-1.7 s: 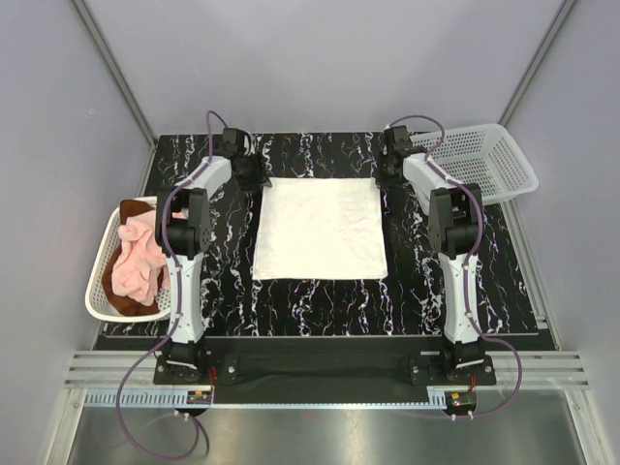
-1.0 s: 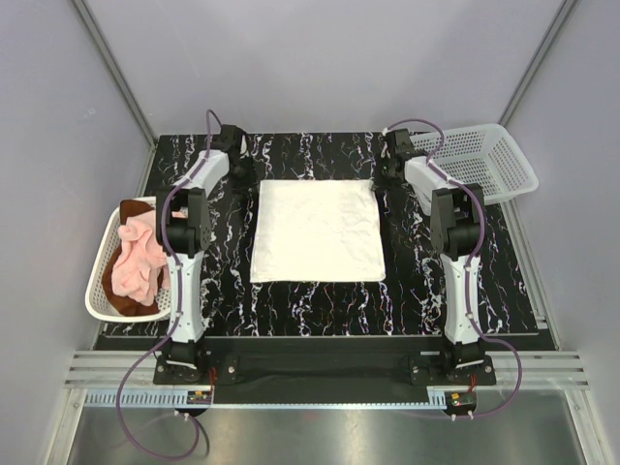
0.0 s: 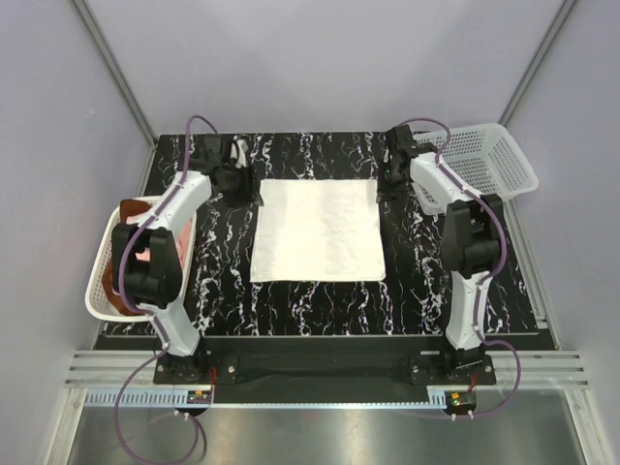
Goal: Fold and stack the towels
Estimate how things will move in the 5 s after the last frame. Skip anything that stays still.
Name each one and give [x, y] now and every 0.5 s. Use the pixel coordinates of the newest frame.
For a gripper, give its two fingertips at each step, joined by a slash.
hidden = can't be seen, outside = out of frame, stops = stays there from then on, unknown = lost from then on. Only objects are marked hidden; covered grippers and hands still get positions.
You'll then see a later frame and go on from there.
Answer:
white towel: [319, 231] [319, 231] [319, 231] [319, 231] [318, 234] [311, 255] stops
robot's left gripper: [250, 206]/[262, 204] [255, 265]/[267, 263] [242, 283]/[253, 281] [263, 255]/[267, 254] [258, 266]/[260, 266] [250, 295]/[257, 295] [250, 206]/[259, 207] [250, 216]/[257, 216] [241, 205]/[253, 206] [244, 200]/[254, 201] [248, 205]/[254, 206]
robot's right gripper: [378, 202]/[378, 202] [372, 260]/[372, 260] [374, 285]/[374, 285] [367, 262]/[367, 262] [369, 268]/[369, 268] [364, 292]/[364, 292] [359, 247]/[360, 247] [373, 247]/[373, 247] [372, 249]/[374, 249] [362, 204]/[370, 203] [358, 197]/[364, 196]

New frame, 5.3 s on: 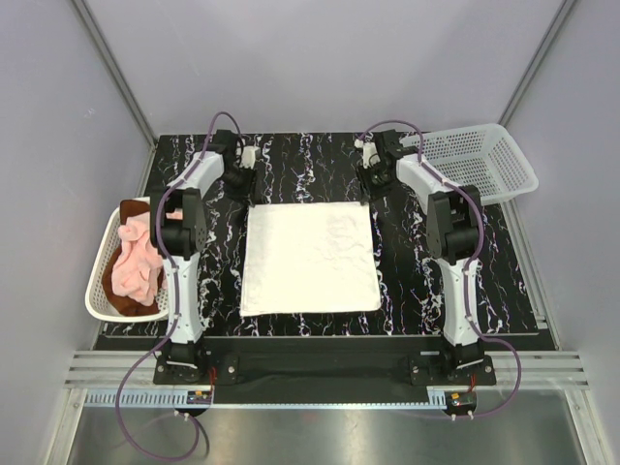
white towel: [310, 259] [310, 257] [311, 255] [313, 250] [314, 242] [315, 236] [315, 242] [315, 251] [316, 260] stops
robot's left gripper: [246, 204]/[253, 205] [251, 203]/[252, 203] [252, 203]/[252, 203] [253, 197]/[253, 197] [253, 183]/[253, 183] [249, 181]/[249, 181] [254, 208]/[254, 208] [254, 222]/[254, 222] [249, 253]/[249, 253] [249, 267]/[251, 267] [247, 257]/[257, 257]
robot's right gripper: [362, 204]/[368, 202] [365, 204]/[369, 203] [367, 203]/[367, 203] [370, 197]/[370, 197] [375, 182]/[375, 182] [377, 180]/[377, 180] [383, 201]/[383, 201] [379, 218]/[379, 218] [385, 254]/[385, 254] [384, 270]/[384, 270] [380, 258]/[387, 260]

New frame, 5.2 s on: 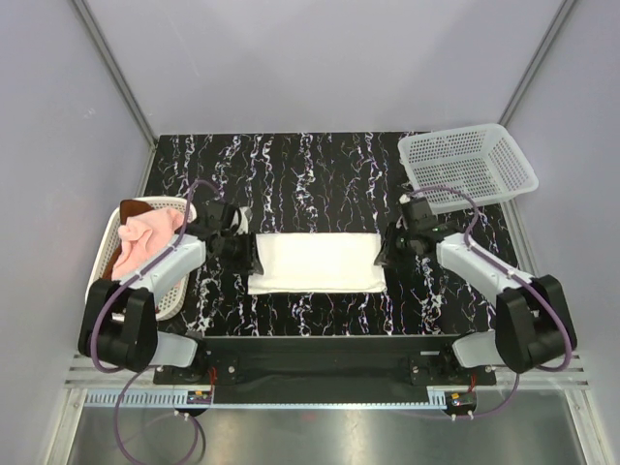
white towel: [316, 263] [317, 264] [317, 264] [317, 264] [319, 263] [320, 263] [319, 263] [317, 262] [335, 233] [384, 193] [419, 174]
robot's left gripper: [253, 272]/[262, 271] [241, 264]/[251, 262] [262, 276]/[270, 273] [259, 243]/[268, 240] [253, 244]/[262, 240] [255, 239]/[265, 236] [261, 264]/[271, 261] [257, 265]/[266, 261] [252, 221]/[264, 217] [249, 222]/[262, 219] [254, 225]/[266, 221]
robot's right gripper: [376, 263]/[381, 265] [383, 275]/[387, 277] [372, 285]/[372, 285] [370, 268]/[371, 268] [371, 244]/[373, 245] [369, 246]/[387, 248] [366, 267]/[382, 270] [371, 268]/[372, 268] [379, 216]/[380, 216] [427, 172]/[428, 172] [476, 146]/[477, 146]

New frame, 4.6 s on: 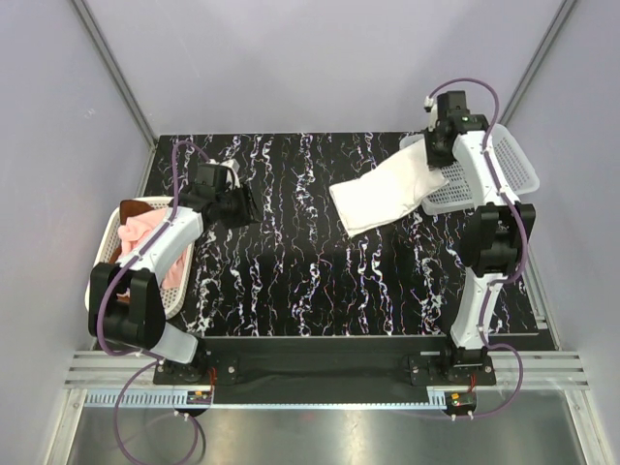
white towel: [390, 188] [423, 172] [448, 162] [460, 163] [469, 163] [472, 163] stops
pink towel: [147, 254] [147, 254] [147, 254] [147, 254] [147, 254] [147, 254] [148, 254] [149, 253] [151, 253] [157, 234] [206, 181]
robot's left gripper: [250, 222]/[262, 219] [254, 225]/[266, 222] [257, 224]/[269, 221] [259, 222]/[270, 219] [265, 223]/[276, 220] [268, 221]/[279, 219] [267, 218]/[278, 216] [199, 180]/[232, 171] [133, 237]/[152, 217] [151, 246]/[151, 246] [205, 134]/[205, 134]
robot's right gripper: [433, 168]/[434, 168] [480, 147]/[480, 147] [497, 151]/[497, 151] [506, 152]/[506, 152] [509, 149]/[509, 149] [518, 150]/[518, 150] [507, 148]/[536, 150] [426, 117]/[455, 123] [364, 180]/[387, 188] [362, 188]/[384, 197] [368, 185]/[392, 194]

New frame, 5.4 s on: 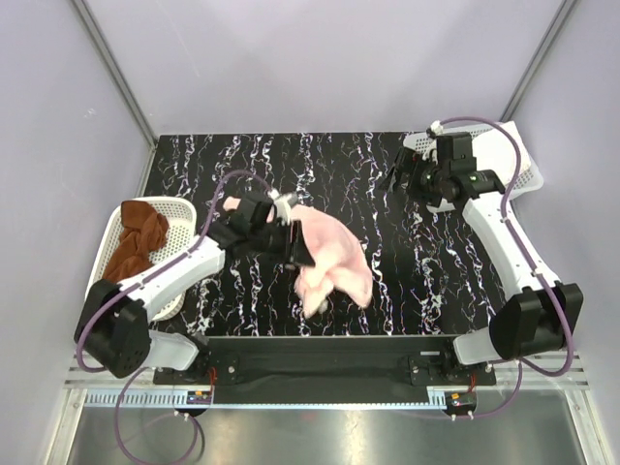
pink towel: [318, 252] [317, 270] stops
robot's left gripper: [306, 261]/[314, 261] [224, 224]/[240, 216] [200, 225]/[218, 215] [201, 228]/[219, 219] [202, 227]/[220, 218] [203, 228]/[221, 218] [205, 228]/[223, 219] [201, 230]/[220, 221] [215, 230]/[235, 224] [209, 210]/[229, 204] [216, 213]/[233, 207]
robot's right gripper: [381, 189]/[408, 198] [320, 204]/[335, 204] [278, 207]/[291, 205] [260, 216]/[270, 214] [268, 220]/[271, 220] [268, 222]/[271, 221] [263, 225]/[270, 223] [271, 229]/[271, 229] [315, 223]/[315, 223] [284, 211]/[289, 210] [261, 234]/[270, 229]

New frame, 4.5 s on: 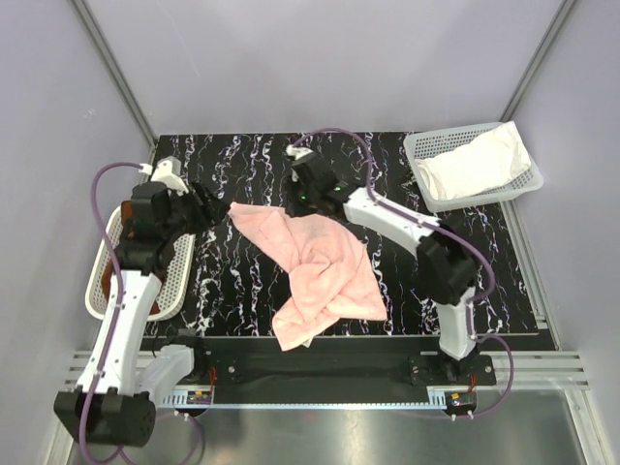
pink towel: [317, 271] [317, 271] [317, 271] [317, 271] [317, 271] [317, 271] [317, 271] [317, 271] [321, 268] [329, 264] [329, 264]
robot's left gripper: [209, 212]/[228, 205] [216, 213]/[233, 207] [215, 213]/[233, 208] [216, 216]/[234, 210] [217, 216]/[235, 210] [218, 218]/[235, 211] [219, 217]/[236, 210] [220, 216]/[238, 210] [228, 217]/[252, 209] [263, 187]/[283, 185] [282, 185]/[297, 185]
robot's right gripper: [288, 212]/[294, 211] [260, 233]/[269, 228] [268, 233]/[272, 231] [265, 235]/[269, 233] [265, 235]/[268, 233] [265, 234]/[269, 233] [267, 232]/[272, 231] [271, 227]/[271, 227] [331, 203]/[331, 203] [369, 216]/[369, 216] [368, 218]/[368, 218]

